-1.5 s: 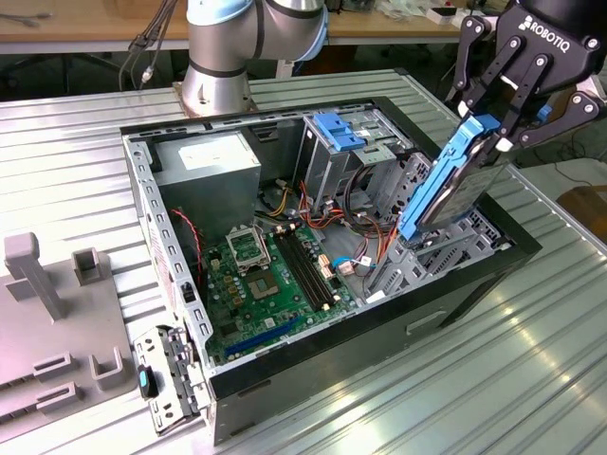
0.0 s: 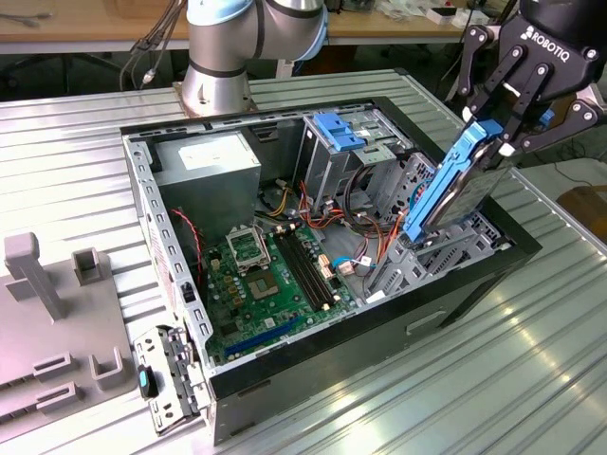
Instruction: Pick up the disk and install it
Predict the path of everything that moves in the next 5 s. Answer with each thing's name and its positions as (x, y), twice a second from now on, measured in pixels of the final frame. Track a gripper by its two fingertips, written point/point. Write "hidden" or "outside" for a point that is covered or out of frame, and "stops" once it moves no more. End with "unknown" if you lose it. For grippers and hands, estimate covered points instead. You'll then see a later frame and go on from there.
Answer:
hard disk in blue caddy: (475, 177) (475, 178) (475, 179) (474, 180) (473, 182) (472, 184) stops
gripper: (469, 143)/(488, 161) (468, 146)/(487, 164) (467, 147)/(486, 165) (469, 147)/(487, 165) (467, 149)/(485, 167) (466, 151)/(484, 169) (464, 154)/(482, 172) stops

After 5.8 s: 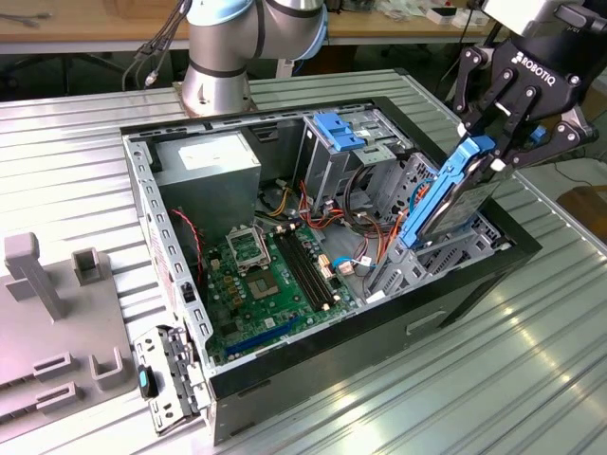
hard disk in blue caddy: (469, 188) (469, 189) (469, 191) (466, 195) (463, 200) (460, 204) (457, 207) (455, 211) (452, 214) (449, 217) (446, 221)
gripper: (464, 157)/(481, 174) (464, 157)/(482, 175) (464, 160)/(481, 177) (461, 164)/(478, 182) (458, 168)/(475, 186) (455, 173)/(471, 191) (452, 177)/(469, 194) (450, 181)/(466, 198) (446, 187)/(462, 204) (444, 191)/(459, 208) (440, 196)/(455, 213)

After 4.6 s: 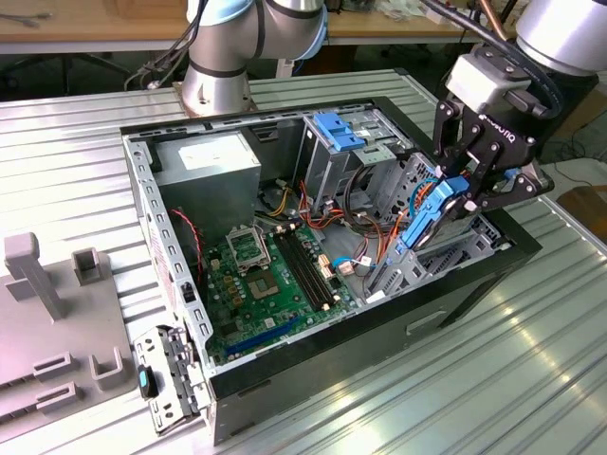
hard disk in blue caddy: (449, 218) (446, 222) (443, 224) (442, 226) (440, 227) (440, 227) (440, 227) (440, 227) (440, 228) (439, 230) (436, 233)
gripper: (443, 192)/(458, 209) (440, 197)/(455, 214) (438, 200)/(452, 217) (435, 204)/(450, 221) (434, 205)/(449, 222) stops

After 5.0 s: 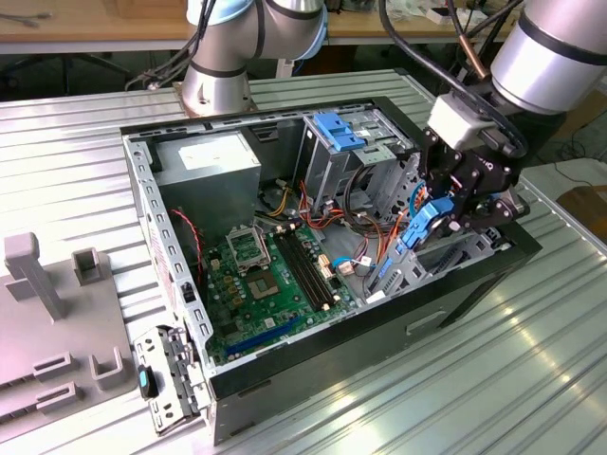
hard disk in blue caddy: (436, 233) (432, 237) (431, 239) (430, 240) (416, 255) stops
gripper: (432, 209)/(446, 226) (426, 218)/(439, 235) (425, 220)/(438, 237) (425, 220)/(438, 237) (423, 218)/(440, 239) (434, 222)/(442, 231) (448, 223)/(448, 223) (452, 221)/(452, 222) (456, 220)/(456, 220) stops

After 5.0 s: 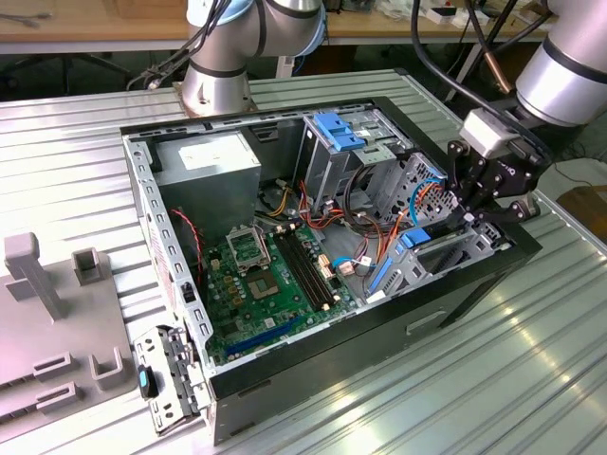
gripper: (459, 219)/(459, 220) (470, 205)/(470, 205) (475, 197)/(475, 198) (474, 197)/(475, 197) (482, 194)/(483, 194) (481, 188)/(482, 188) (475, 187)/(476, 187) (474, 183)/(474, 184) (470, 176)/(471, 176) (464, 169)/(464, 169) (464, 169)/(464, 169)

